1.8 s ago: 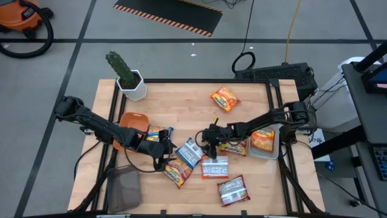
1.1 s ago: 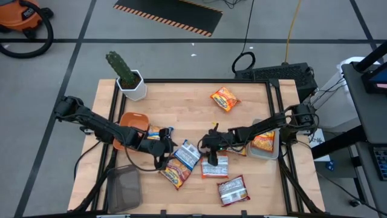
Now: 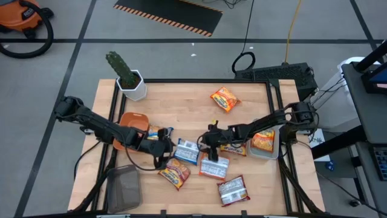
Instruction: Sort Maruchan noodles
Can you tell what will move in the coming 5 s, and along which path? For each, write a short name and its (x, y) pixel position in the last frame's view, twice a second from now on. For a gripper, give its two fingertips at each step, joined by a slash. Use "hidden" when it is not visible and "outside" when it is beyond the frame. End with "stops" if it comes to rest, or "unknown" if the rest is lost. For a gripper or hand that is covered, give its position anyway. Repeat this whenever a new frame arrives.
blue noodle packet: (187, 151) (184, 151) (182, 148) (185, 140) (187, 142) (188, 143) (185, 144) (188, 160) (191, 169) (191, 164) (191, 158)
robot's left gripper: (176, 146)/(175, 157) (175, 148)/(174, 159) (175, 148)/(174, 159) (174, 152)/(172, 164) (180, 156)/(178, 168) (180, 167)/(176, 180) (181, 153)/(181, 167) (182, 157)/(182, 171) (185, 157)/(183, 171) (190, 156)/(188, 168) (189, 156)/(188, 162)
robot's right gripper: (200, 150)/(200, 143) (196, 152)/(196, 145) (192, 145)/(192, 145) (192, 136)/(192, 136) (195, 137)/(195, 137) (195, 139)/(195, 139) (193, 140)/(193, 140) (196, 158)/(196, 158) (197, 163)/(197, 163) (194, 159)/(194, 158) (193, 155)/(193, 155)

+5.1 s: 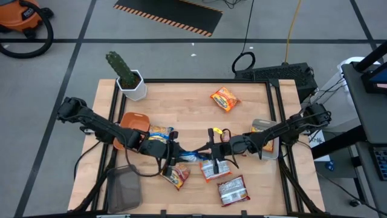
blue noodle packet: (191, 156) (188, 152) (180, 143) (172, 135) (156, 124) (141, 121) (133, 124) (132, 130) (133, 134) stops
robot's left gripper: (189, 153)/(188, 159) (185, 150)/(184, 156) (177, 148)/(177, 154) (169, 135)/(170, 141) (153, 123)/(155, 128) (132, 121)/(136, 125) (127, 125)/(132, 128) (128, 129)/(135, 135) (141, 137)/(147, 144) (143, 134)/(145, 137) (156, 139)/(157, 142)
robot's right gripper: (193, 153)/(193, 153) (190, 141)/(190, 140) (191, 135)/(191, 133) (192, 129)/(192, 127) (192, 127)/(192, 126) (192, 122)/(192, 120) (191, 116)/(192, 114) (191, 111)/(191, 109) (191, 110)/(191, 108) (191, 111)/(191, 109) (191, 117)/(191, 115)

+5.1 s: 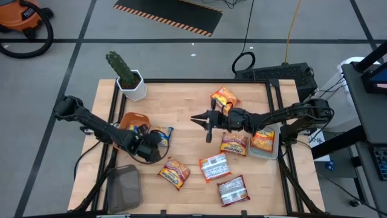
red and yellow noodle packet: (233, 144) (233, 144) (233, 144) (233, 144) (233, 144) (234, 145) (225, 140) (209, 132) (199, 124) stops
robot's left gripper: (158, 139)/(159, 142) (163, 140)/(164, 142) (164, 141)/(165, 144) (164, 143)/(165, 146) (164, 143)/(165, 146) (166, 142)/(167, 145) (166, 142)/(167, 145) (170, 137)/(171, 140) (177, 134)/(179, 140) (186, 122)/(191, 133) (192, 122)/(198, 132)
robot's right gripper: (191, 119)/(191, 117) (198, 119)/(198, 117) (207, 122)/(207, 121) (218, 135)/(219, 134) (221, 130)/(225, 125) (221, 134)/(225, 131) (220, 133)/(220, 133) (201, 125)/(201, 125) (194, 118)/(194, 118) stops

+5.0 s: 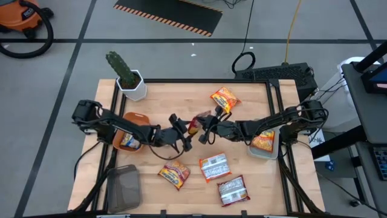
red and yellow noodle packet: (198, 122) (197, 125) (196, 127) (192, 136) (171, 153) (144, 173) (132, 177) (125, 181) (124, 181) (124, 182) (123, 187)
robot's left gripper: (192, 122)/(198, 132) (196, 122)/(201, 131) (198, 126)/(200, 130) (192, 134)/(194, 139) (169, 151)/(170, 156) (144, 171)/(143, 175) (126, 175)/(125, 180) (125, 179)/(124, 185) (123, 181)/(123, 188) (119, 178)/(119, 185) (112, 187)/(112, 189)
robot's right gripper: (195, 118)/(195, 118) (196, 119)/(196, 119) (196, 121)/(196, 121) (197, 125)/(198, 121) (207, 134)/(208, 128) (209, 140)/(210, 134) (209, 140)/(210, 134) (210, 144)/(211, 138) stops

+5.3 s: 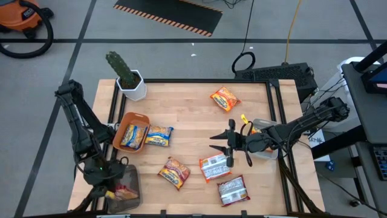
robot's left gripper: (114, 191)/(114, 193) (118, 181)/(118, 185) (120, 166)/(121, 173) (127, 160)/(129, 168) (144, 136)/(145, 143) (154, 119)/(158, 126) (163, 122)/(166, 128) (166, 125)/(168, 132) stops
robot's right gripper: (209, 145)/(210, 138) (209, 145)/(210, 138) (209, 145)/(210, 138) (209, 141)/(210, 135) (210, 120)/(212, 115) (202, 116)/(205, 111) (218, 113)/(221, 109) (228, 111)/(232, 105) (224, 113)/(227, 107) (221, 111)/(223, 107) (222, 108)/(222, 108)

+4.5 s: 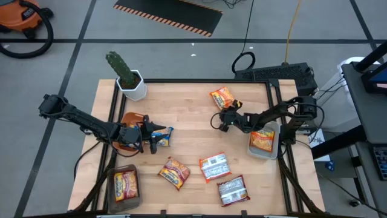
orange and yellow noodle packet: (223, 99) (222, 100) (218, 104) (211, 118) (207, 131) (207, 136) (209, 137) stops
robot's left gripper: (166, 128)/(168, 135) (166, 128)/(168, 135) (168, 128)/(170, 135) (178, 131)/(179, 139) (193, 132)/(195, 143) (205, 133)/(207, 145) (205, 135)/(206, 140) (205, 136)/(205, 141) (204, 136)/(204, 141) stops
robot's right gripper: (221, 111)/(223, 107) (222, 108)/(222, 108) (220, 106)/(220, 106) (213, 116)/(213, 116) (211, 128)/(211, 128) (211, 134)/(211, 134) (211, 134)/(211, 134) (212, 135)/(213, 132) (216, 138)/(217, 130) (211, 143)/(212, 133) (209, 142)/(210, 134)

